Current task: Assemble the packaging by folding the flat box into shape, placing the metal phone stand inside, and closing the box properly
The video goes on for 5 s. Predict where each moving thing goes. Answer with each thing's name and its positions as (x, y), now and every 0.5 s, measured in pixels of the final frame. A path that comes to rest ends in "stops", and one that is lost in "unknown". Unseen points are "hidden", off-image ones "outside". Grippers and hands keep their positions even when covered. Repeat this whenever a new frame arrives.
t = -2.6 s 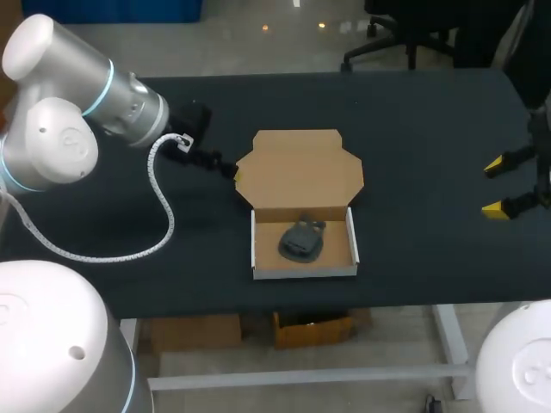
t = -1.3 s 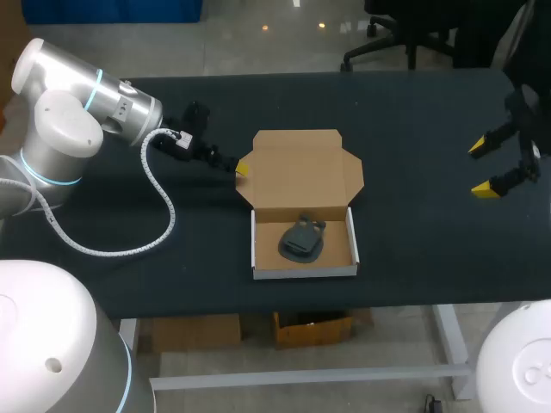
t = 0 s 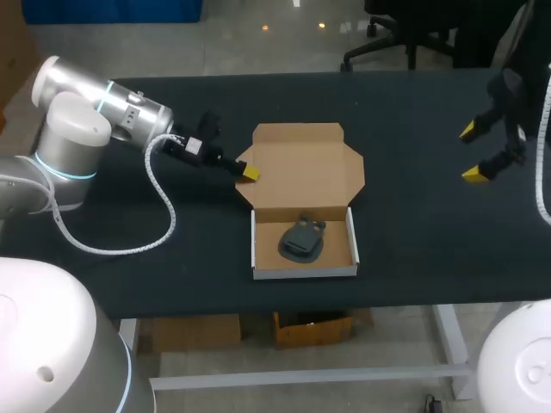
robot's left gripper: (251, 172) (255, 173) (257, 173) (257, 172) (258, 171) (258, 171) (258, 174) (258, 174) (258, 173) (260, 177) (261, 179)
robot's right gripper: (470, 153) (466, 152) (464, 153) (463, 152) (463, 151) (464, 151) (464, 148) (458, 135) (448, 127) (442, 123) (437, 121)

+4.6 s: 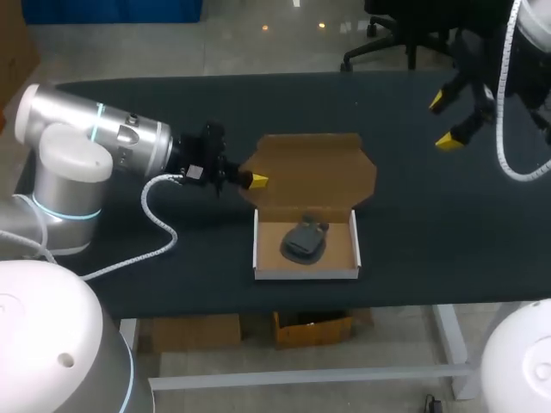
robot's right gripper: (441, 122) (436, 121) (430, 119) (421, 117) (410, 119) (397, 117) (376, 103) (349, 101) (329, 100) (316, 108) (308, 123)

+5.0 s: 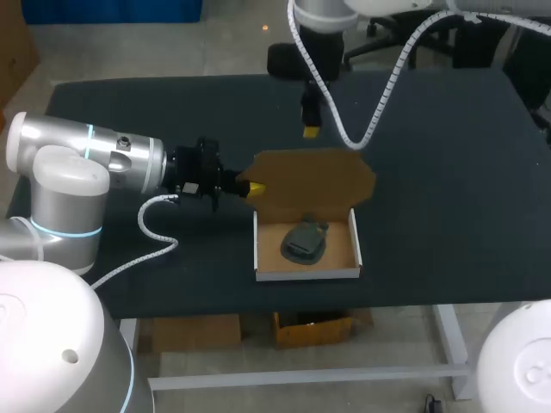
robot's right gripper: (308, 123) (306, 131) (307, 135) (308, 140) (309, 145) (308, 149) (307, 151) (307, 153) (307, 157) (307, 160) (306, 162)

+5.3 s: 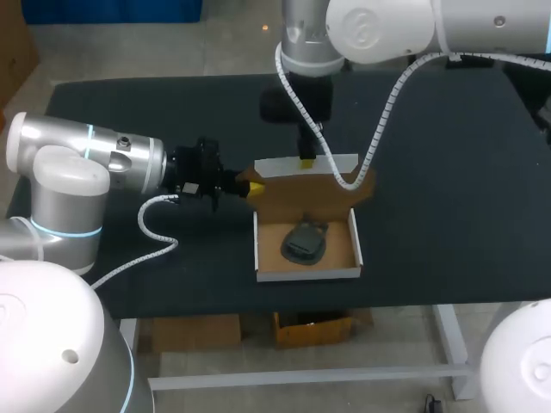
cardboard mailer box: (308, 217) (308, 218) (308, 218) (308, 218) (308, 218) (307, 222) (308, 226) (310, 230) (312, 233) stops
robot's left gripper: (258, 184) (258, 184) (258, 184) (258, 184) (258, 184) (258, 187) (258, 195) (262, 200) (263, 200) (263, 201) (262, 207)
robot's right gripper: (305, 161) (305, 159) (314, 139) (328, 125) (332, 128) (351, 129) (361, 145) (362, 153) (361, 154) (369, 163) (369, 177)

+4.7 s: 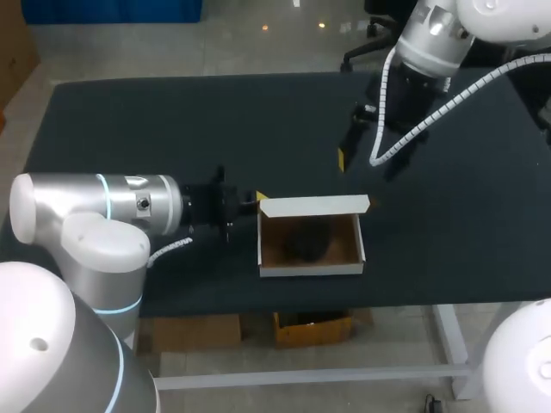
robot's left gripper: (263, 201) (261, 209) (262, 213) (263, 215) (263, 216) (253, 217) (222, 225) (220, 212) (220, 207) (235, 200) (233, 186)
robot's right gripper: (370, 169) (368, 181) (369, 193) (370, 208) (369, 214) (370, 215) (370, 218) (370, 220) (371, 221) stops

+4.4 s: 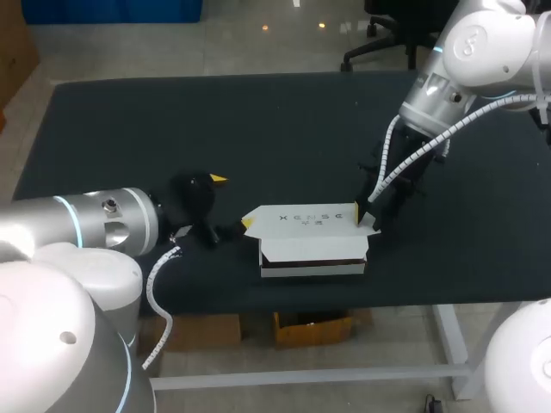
robot's left gripper: (233, 201) (233, 187) (240, 190) (245, 190) (249, 190) (253, 190) (263, 215) (264, 211) (265, 207) (262, 221) (265, 229)

